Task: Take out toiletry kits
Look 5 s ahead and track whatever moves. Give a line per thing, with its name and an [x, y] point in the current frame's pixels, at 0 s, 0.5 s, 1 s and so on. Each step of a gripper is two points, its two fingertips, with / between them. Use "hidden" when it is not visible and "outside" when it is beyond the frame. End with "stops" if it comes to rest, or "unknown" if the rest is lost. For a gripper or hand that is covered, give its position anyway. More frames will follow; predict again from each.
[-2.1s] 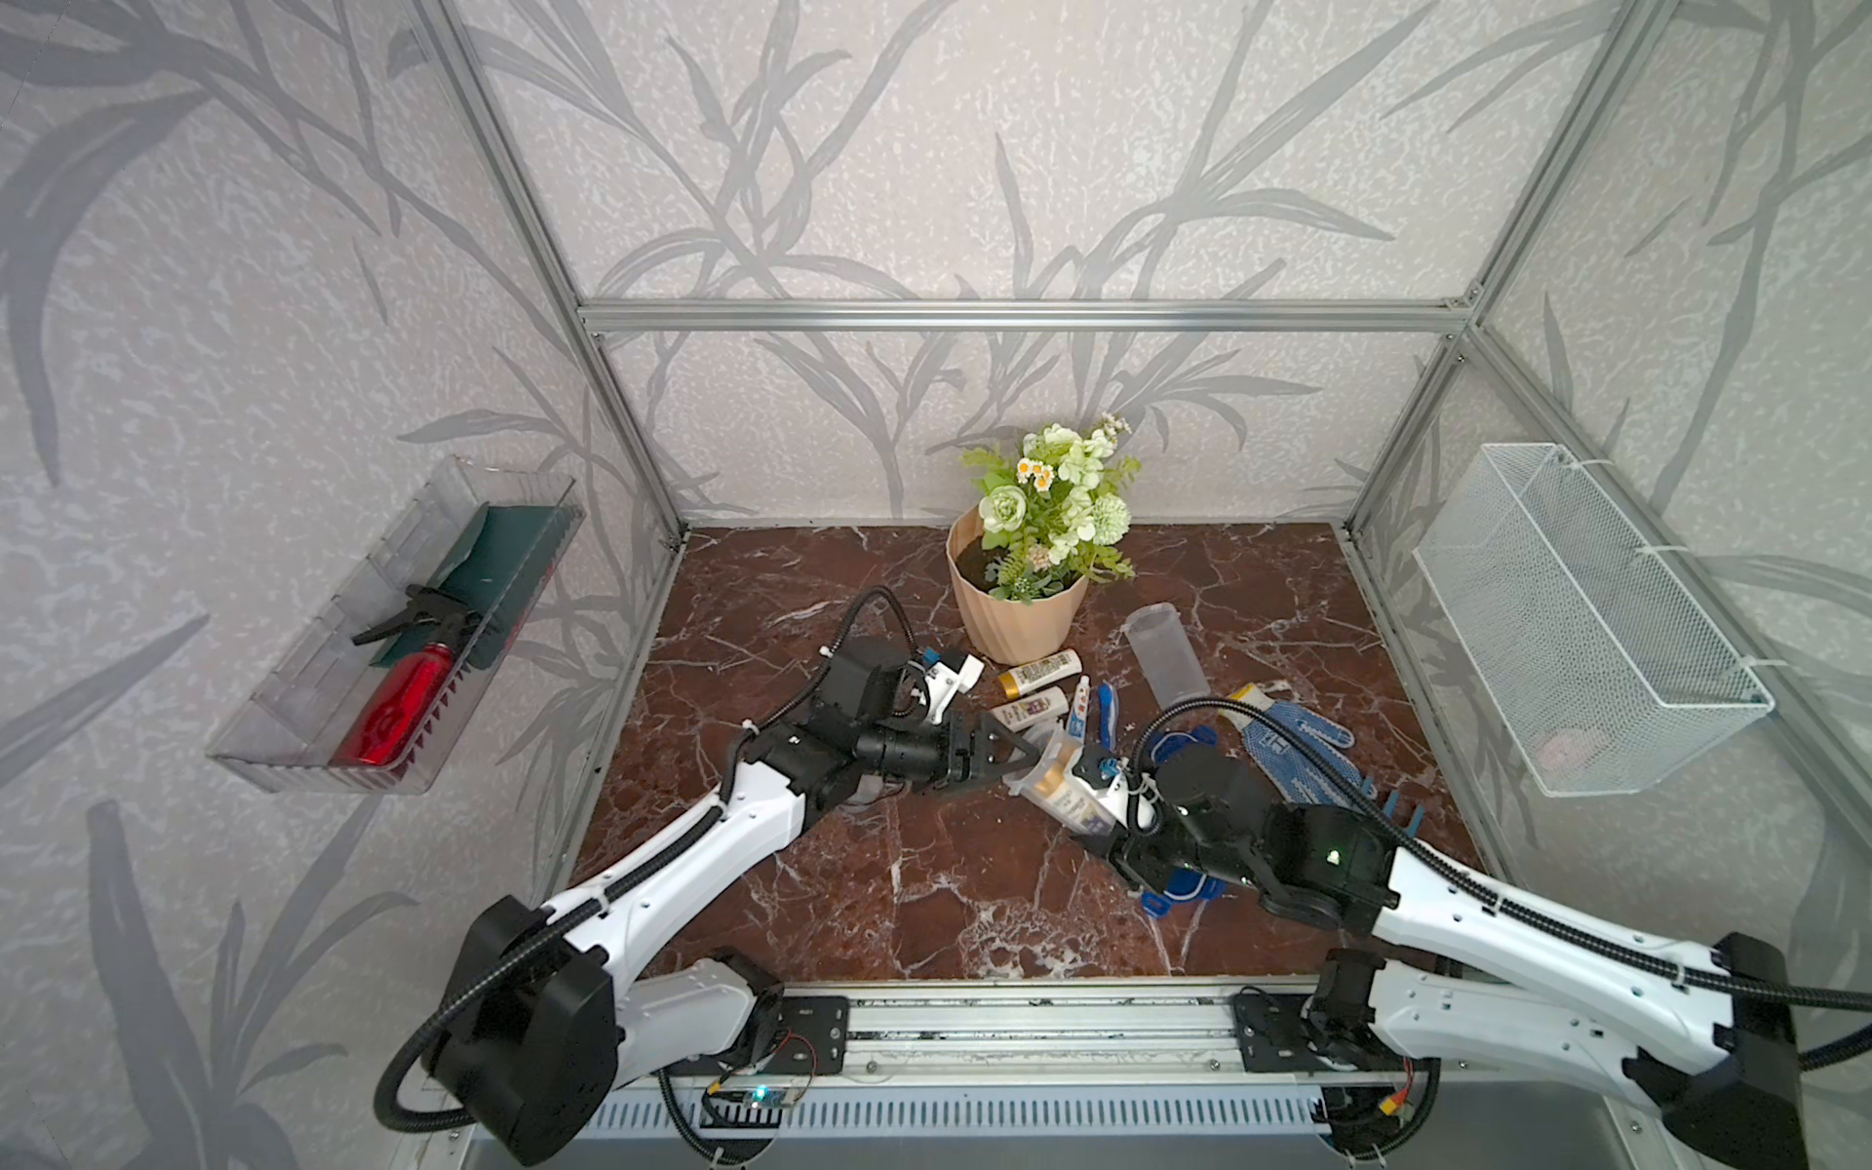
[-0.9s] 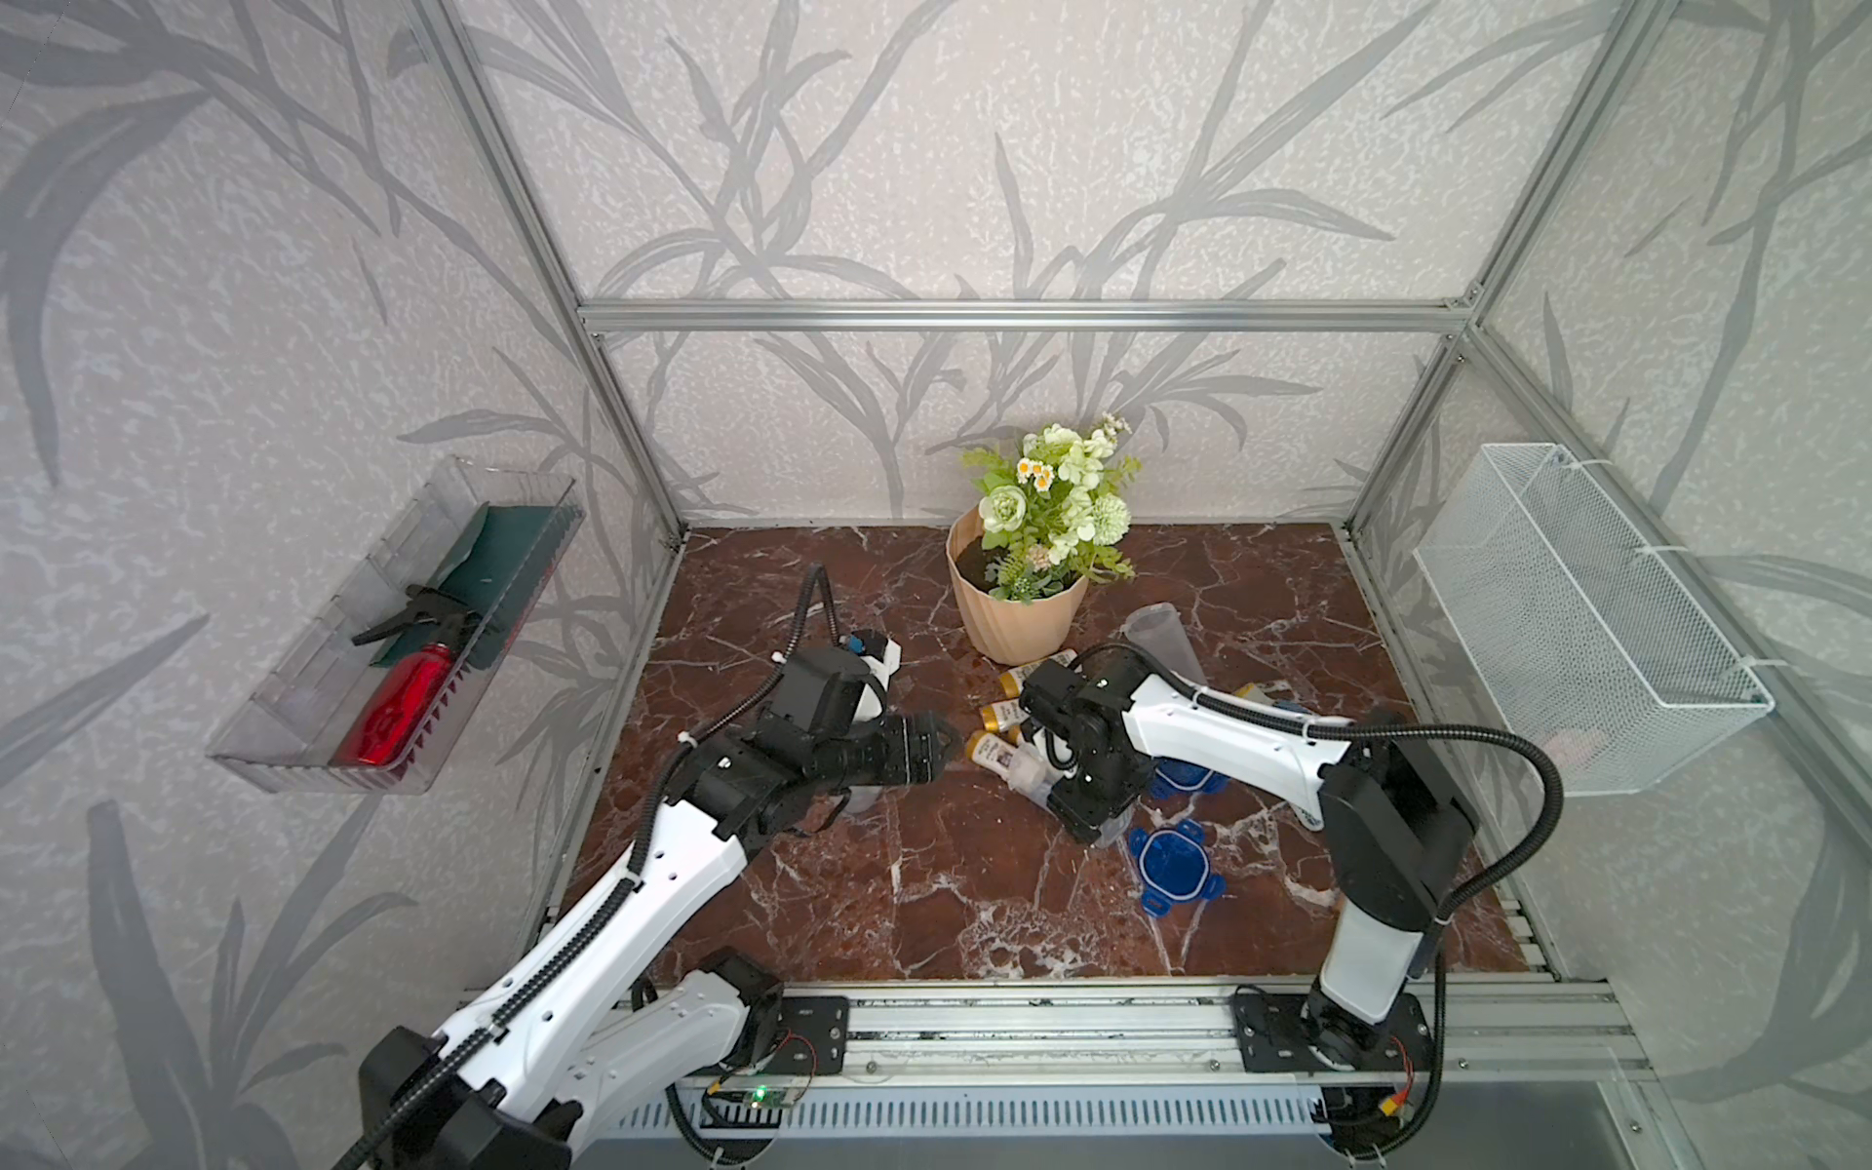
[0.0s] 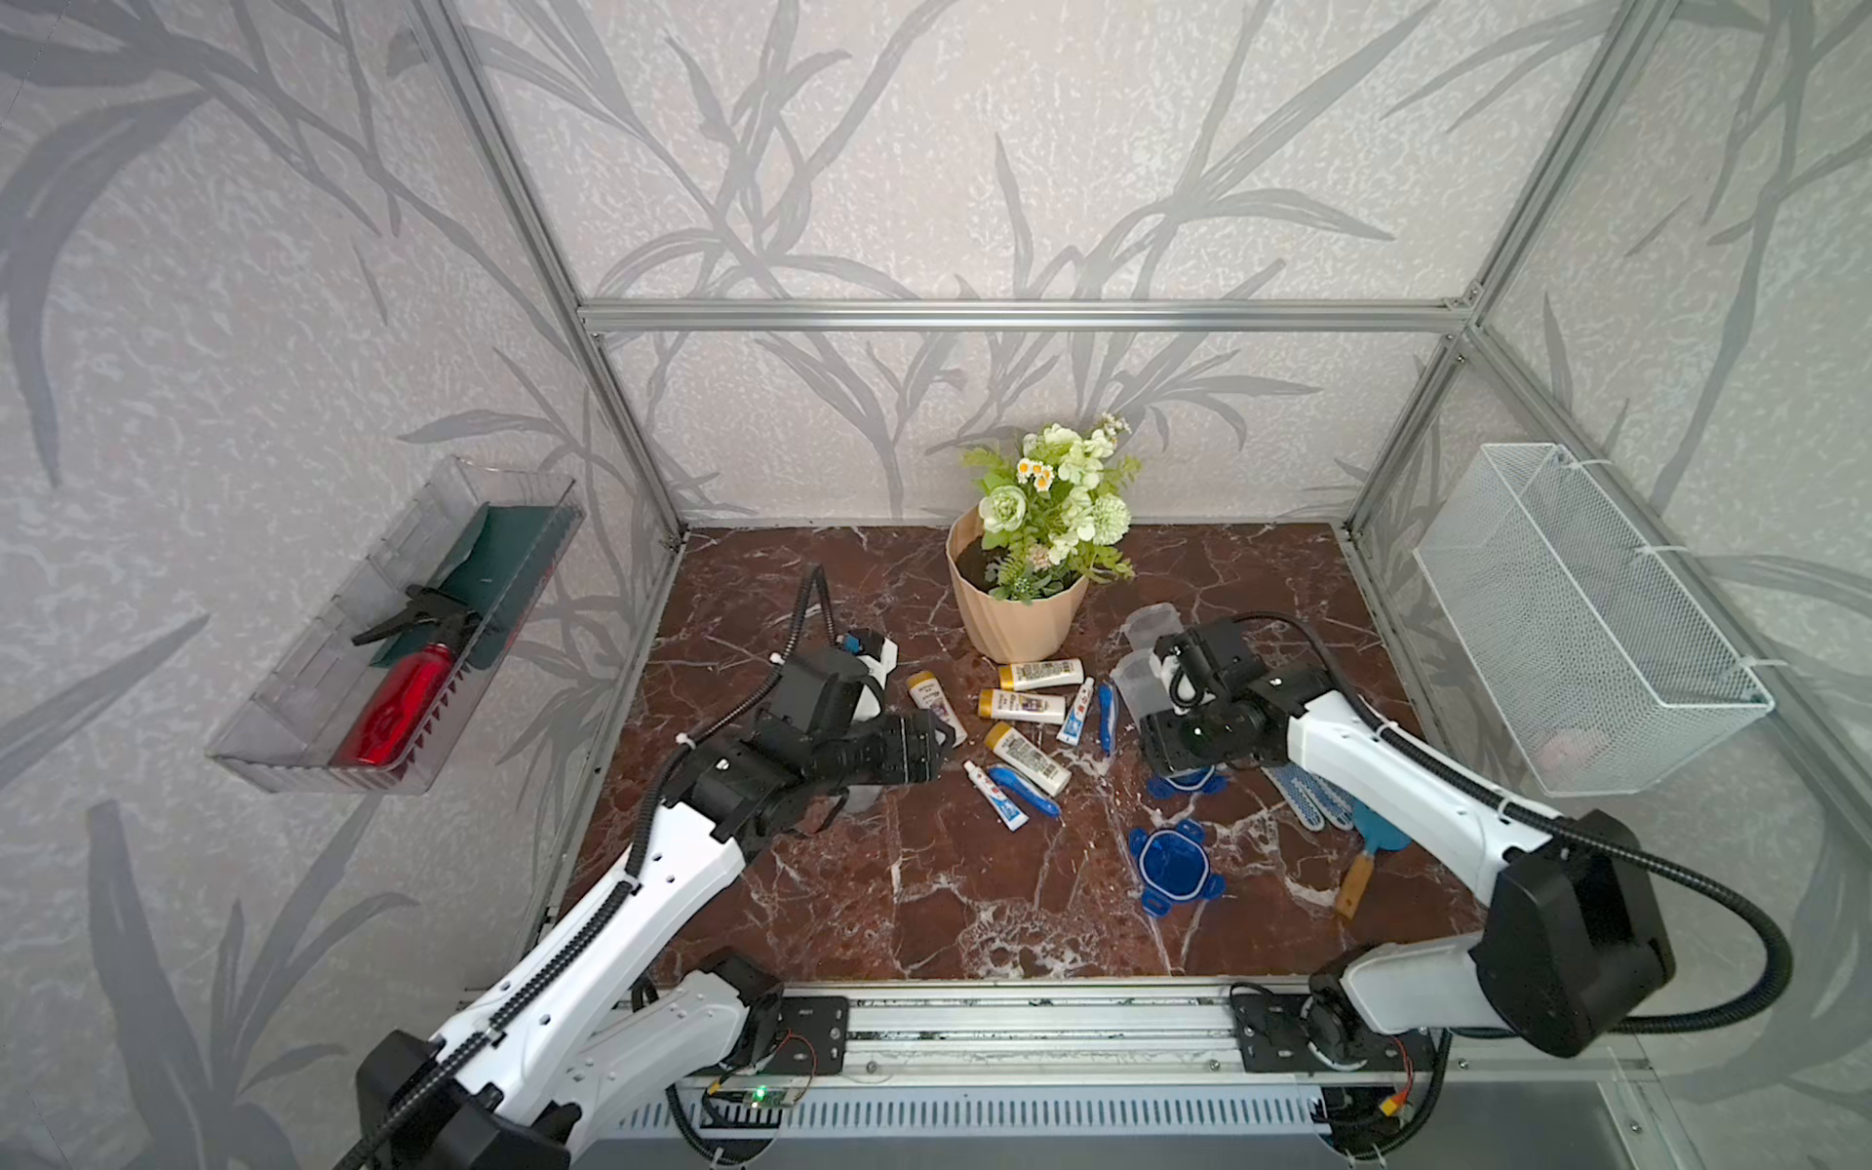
clear plastic container: [1147, 696] [1129, 655] stops
clear plastic container: [1167, 658] hidden hidden hidden [1205, 643] stops
left gripper: [956, 731]/[956, 749] [956, 731]/[956, 749] [959, 731]/[959, 749] [930, 728]/[930, 749] [857, 705]/[860, 749] [822, 711]/[819, 725] [832, 713]/[829, 728] [843, 709]/[840, 724] [850, 708]/[847, 722] stops
right gripper: [1141, 737]/[1179, 722] [1112, 684]/[1152, 670] [1109, 679]/[1155, 667] [1106, 705]/[1112, 682] [971, 784]/[977, 769] [845, 810]/[851, 793] [867, 759]/[876, 744] [876, 756]/[883, 741] [873, 776]/[879, 762] [877, 760]/[881, 746] [885, 734]/[885, 722]

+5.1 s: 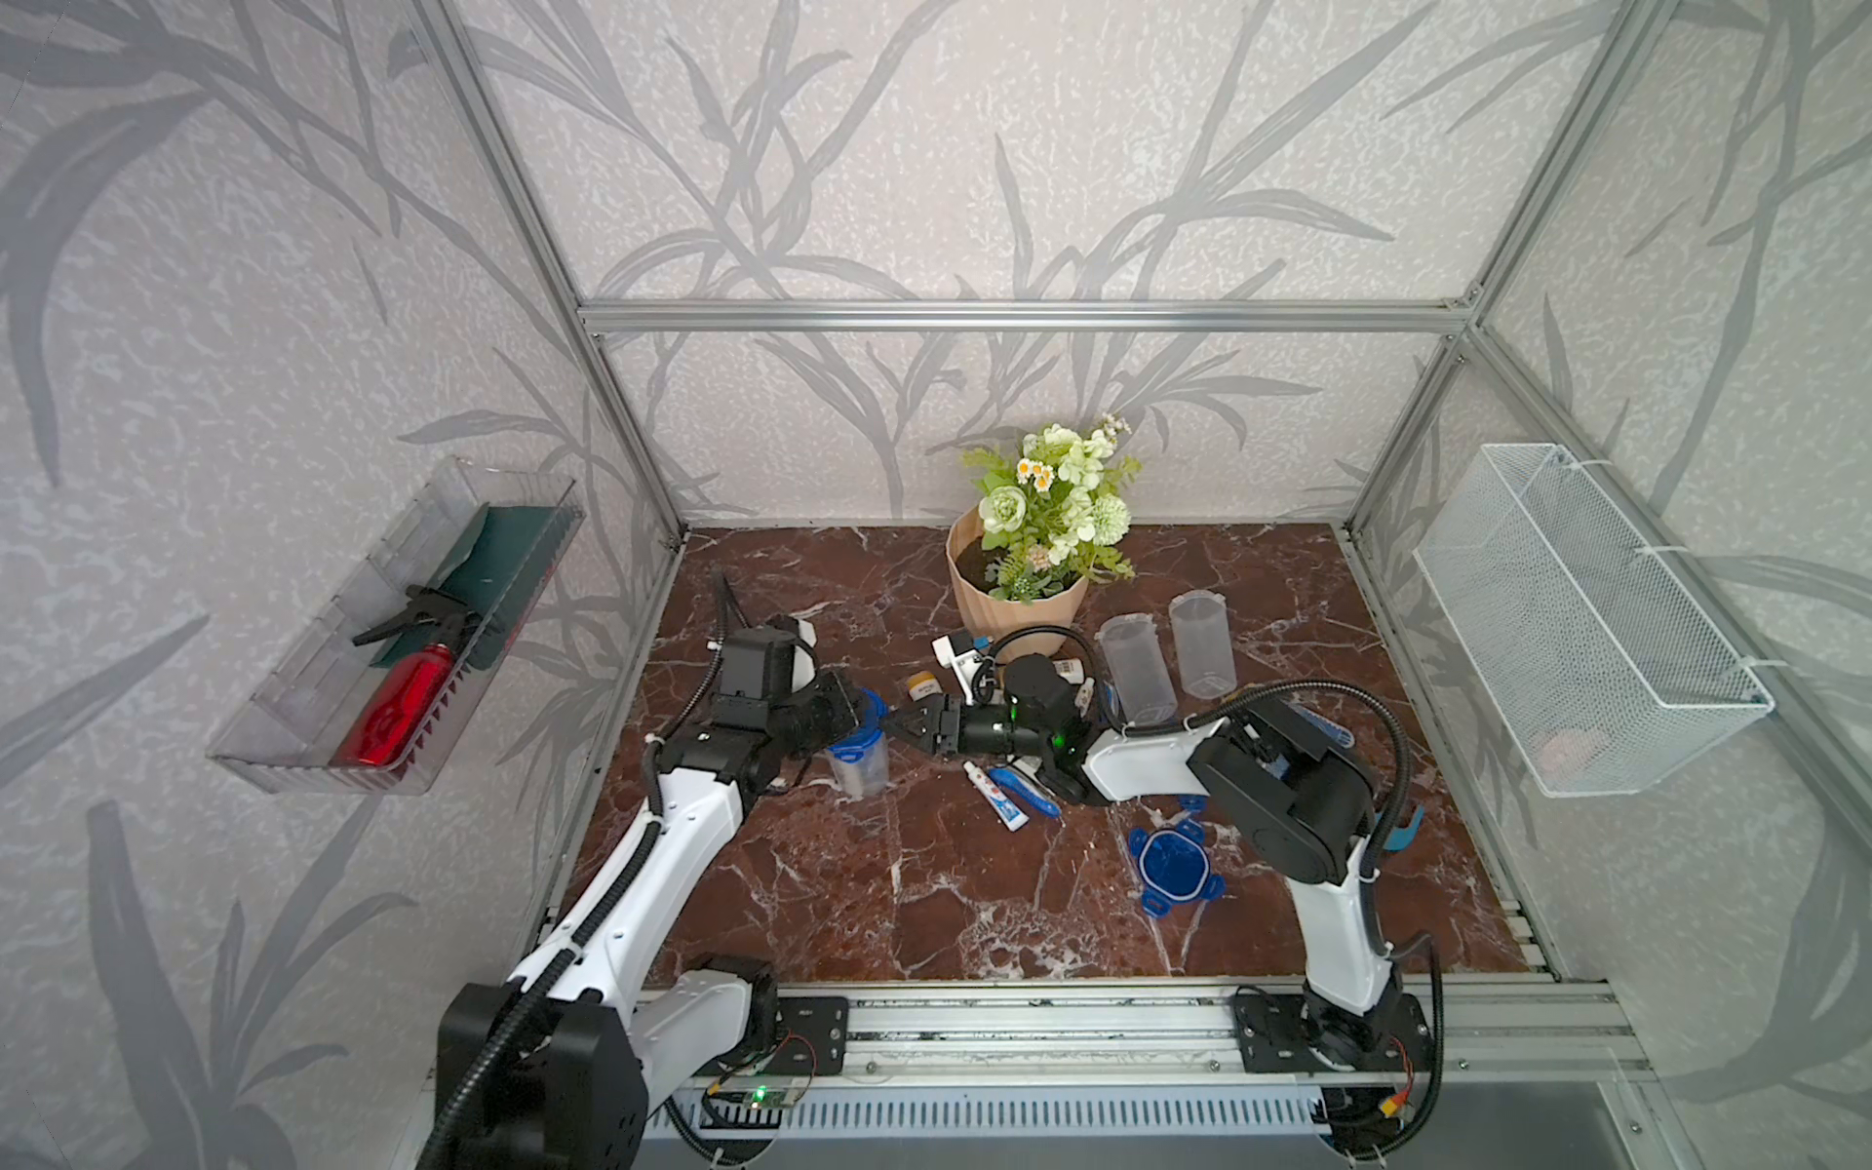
left gripper: [863, 711]/[860, 725] [867, 713]/[864, 728] [871, 716]/[868, 731] [869, 717]/[866, 731] [861, 712]/[861, 726] [860, 713]/[858, 727] [853, 694]/[850, 708] [842, 665]/[839, 680] [843, 694]/[840, 708] stops

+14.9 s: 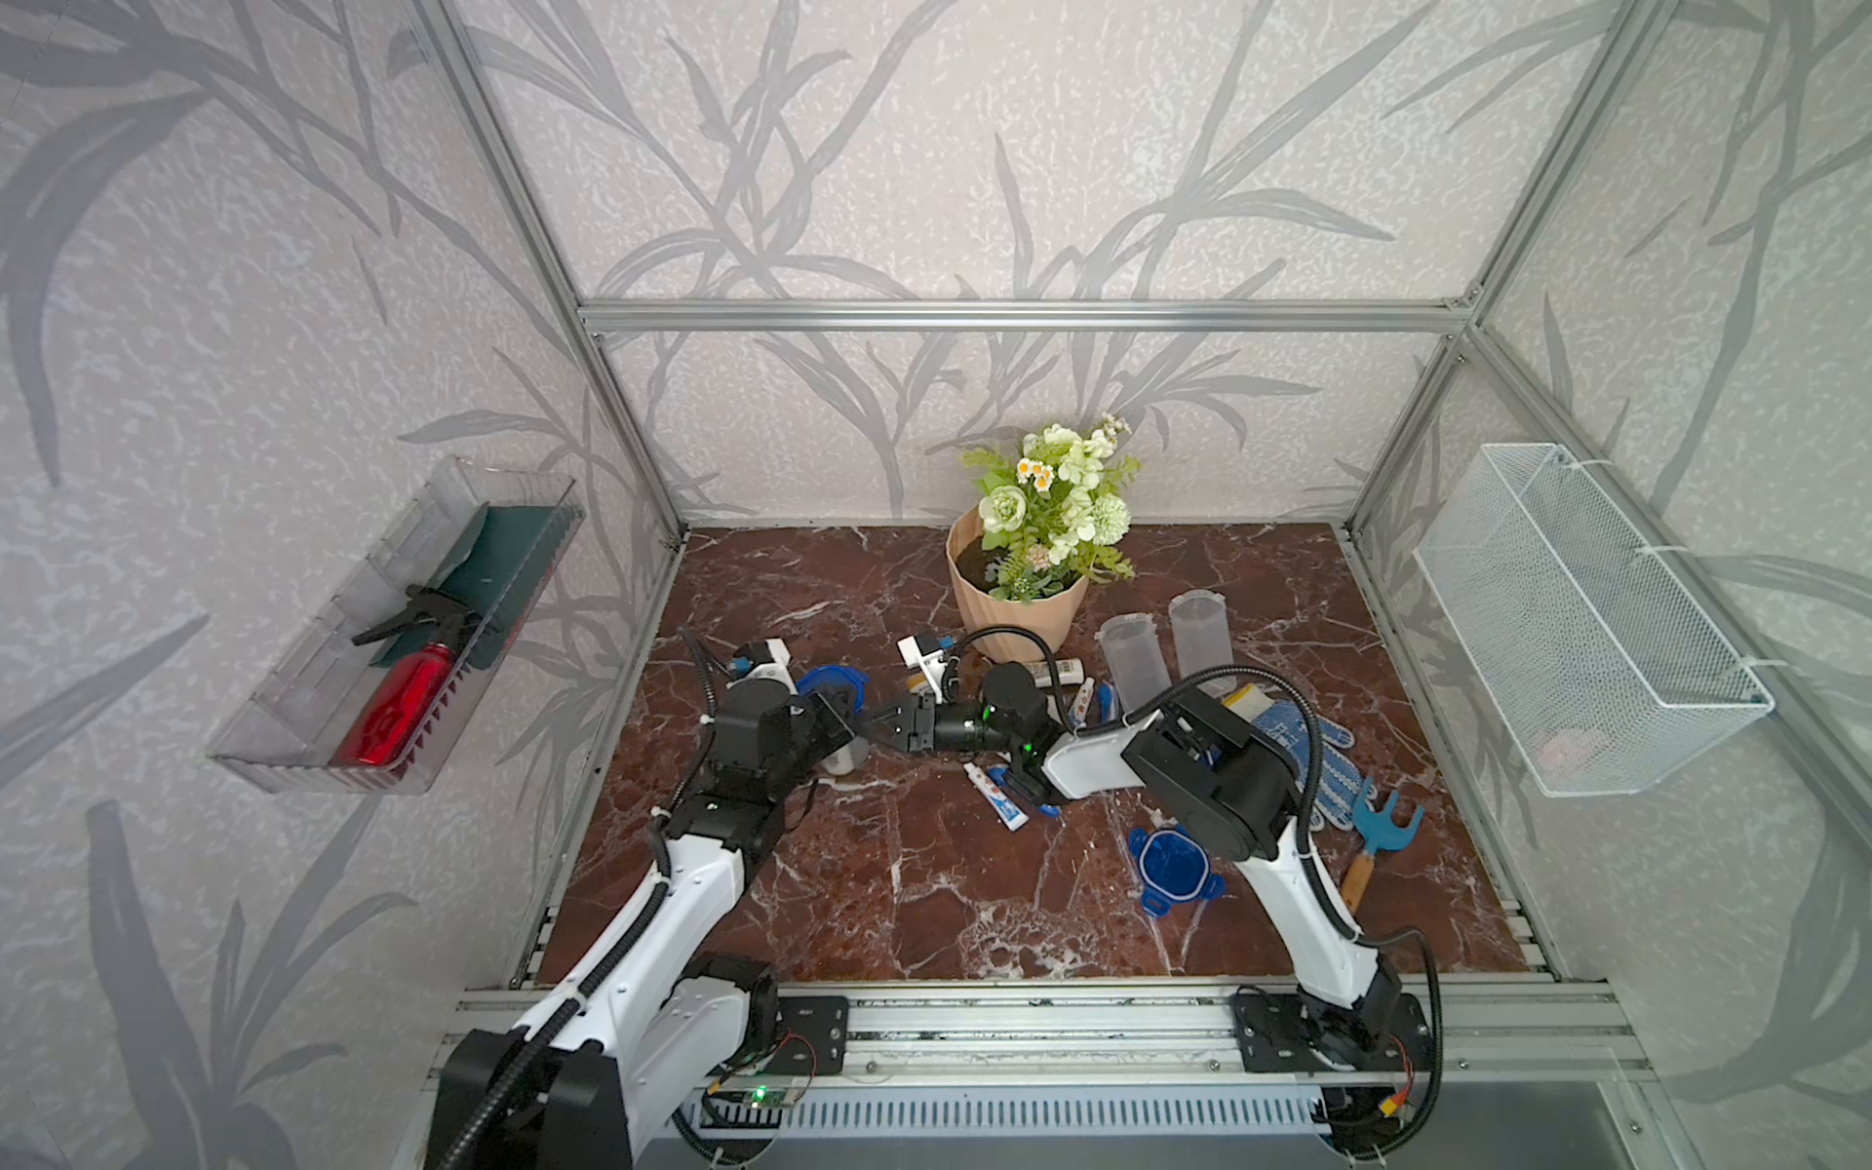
left gripper: [848, 711]/[851, 725] [851, 711]/[854, 725] [844, 709]/[846, 723] [839, 708]/[842, 722] [839, 705]/[837, 720] [829, 682]/[826, 697] [811, 668]/[809, 682] [805, 660]/[803, 675] [815, 658]/[813, 672] [825, 655]/[822, 670] [842, 672]/[839, 687]
right gripper: [857, 728]/[857, 717] [854, 731]/[854, 720] [846, 729]/[846, 718] [840, 706]/[840, 696] [855, 732]/[855, 721] [857, 767]/[862, 753] [837, 772]/[845, 756] [833, 756]/[841, 738] [853, 714]/[858, 697] [872, 676]/[875, 658] [870, 690]/[872, 673]

